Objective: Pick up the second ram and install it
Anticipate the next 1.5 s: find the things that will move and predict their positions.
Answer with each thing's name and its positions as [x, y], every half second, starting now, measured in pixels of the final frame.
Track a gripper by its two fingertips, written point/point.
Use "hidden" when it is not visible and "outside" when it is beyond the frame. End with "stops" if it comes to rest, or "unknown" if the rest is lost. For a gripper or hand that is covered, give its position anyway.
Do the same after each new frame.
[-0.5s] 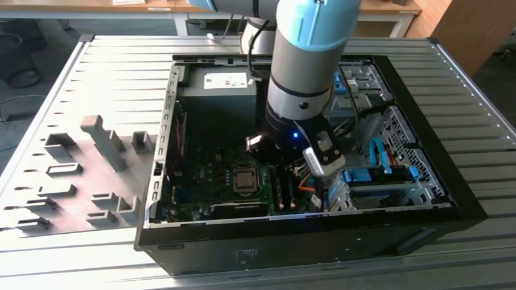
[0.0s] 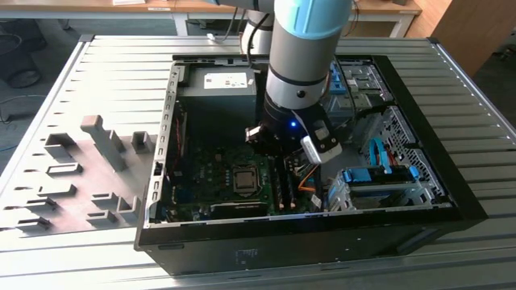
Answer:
gripper: [281, 165]/[280, 165] [281, 160]/[281, 160] [282, 155]/[282, 155] [282, 155]/[282, 155]

